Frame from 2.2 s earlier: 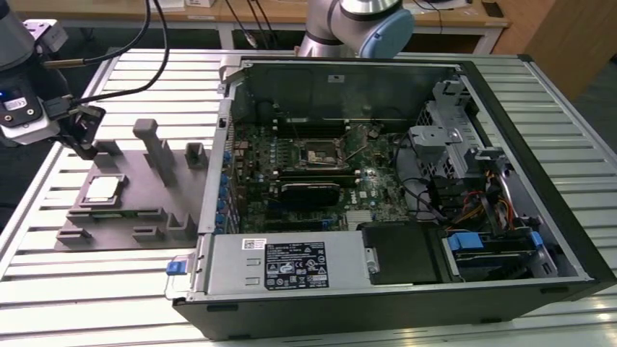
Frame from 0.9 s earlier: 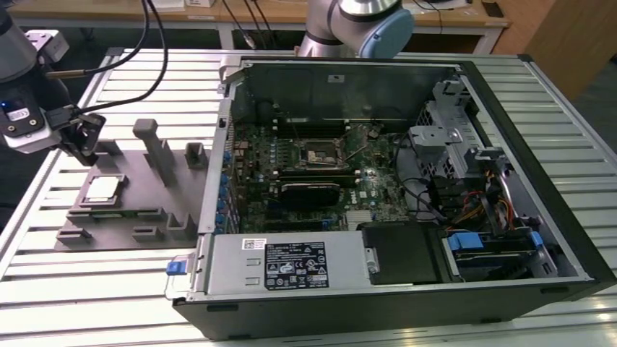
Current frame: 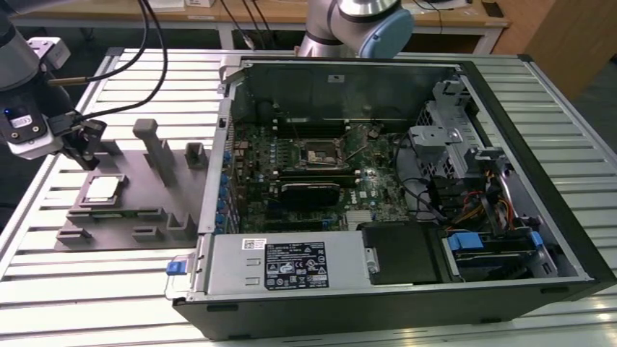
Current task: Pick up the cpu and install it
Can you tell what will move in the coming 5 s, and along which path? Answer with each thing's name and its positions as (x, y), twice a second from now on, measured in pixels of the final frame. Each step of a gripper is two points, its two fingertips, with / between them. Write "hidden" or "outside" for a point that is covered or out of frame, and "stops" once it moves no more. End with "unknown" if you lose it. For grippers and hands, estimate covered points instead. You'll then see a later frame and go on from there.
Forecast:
gripper: (94, 165)/(94, 165) (95, 167)/(95, 167) (96, 169)/(95, 169) (96, 171)/(96, 171) (98, 173)/(97, 173) (98, 175)/(98, 175) (99, 177)/(99, 177) (101, 178)/(101, 178) (102, 181)/(102, 181) stops

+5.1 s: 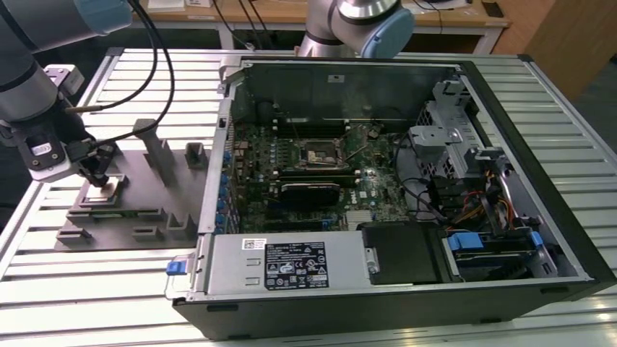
gripper: (104, 183)/(104, 183) (108, 183)/(100, 183) (114, 183)/(94, 182) (116, 182)/(91, 182) (116, 183)/(91, 182) (115, 183)/(90, 182) (116, 183)/(91, 183) stops

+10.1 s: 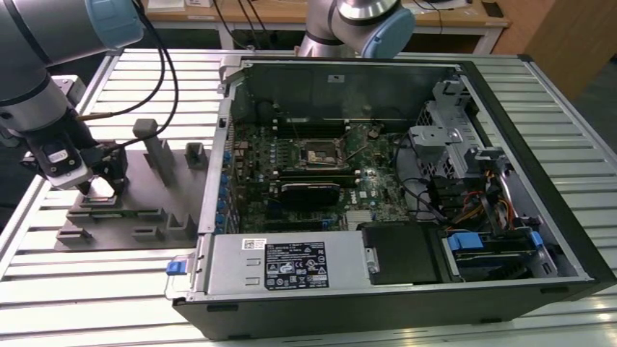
silver square CPU: (102, 188) (102, 188) (102, 188) (101, 187) (99, 185) (96, 182) (93, 178) (91, 175) (88, 172) (84, 168) (81, 163)
gripper: (120, 188)/(91, 190) (120, 188)/(91, 190) (119, 188)/(93, 190) (119, 188)/(92, 189) (117, 185)/(90, 187) (115, 183)/(88, 185) (113, 180)/(85, 182) (111, 176)/(82, 178) (108, 173)/(79, 174) (105, 168)/(76, 170) (102, 164)/(72, 166)

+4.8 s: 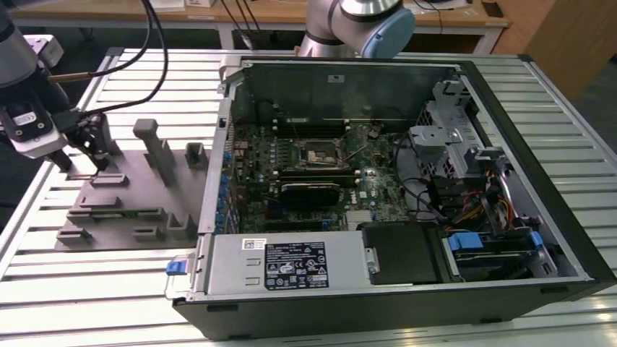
silver square CPU: (82, 165) (79, 161) (75, 157) (71, 152) (68, 148) (64, 143) (60, 139) (56, 134) (52, 129) (48, 123) (44, 118)
gripper: (103, 166)/(74, 168) (100, 162)/(70, 164) (98, 158)/(67, 160) (94, 153)/(63, 155) (91, 148)/(59, 149) (87, 143)/(55, 145) (84, 138)/(52, 140) (81, 134)/(48, 135) (78, 129)/(44, 130) (74, 123)/(40, 125) (70, 118)/(35, 120)

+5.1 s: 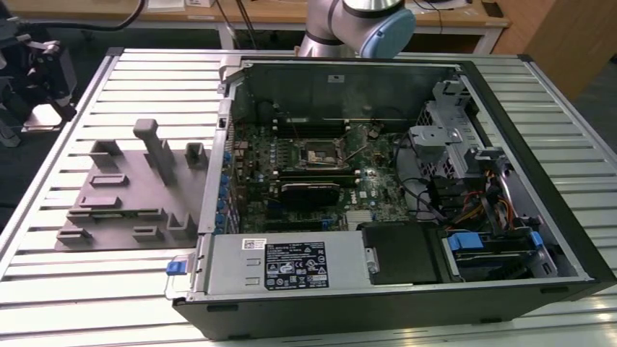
silver square CPU: (43, 117) (38, 111) (32, 103) (27, 97) (23, 93) (29, 93) (34, 93) (41, 92) (51, 92) (61, 92) (70, 92)
gripper: (70, 117)/(34, 119) (65, 110)/(29, 112) (60, 103)/(24, 105) (56, 95)/(18, 97) (54, 92)/(16, 94) (55, 92)/(18, 94) (62, 92)/(24, 94) (70, 92)/(33, 94) (79, 92)/(42, 94) (89, 92)/(52, 94) (98, 92)/(61, 94)

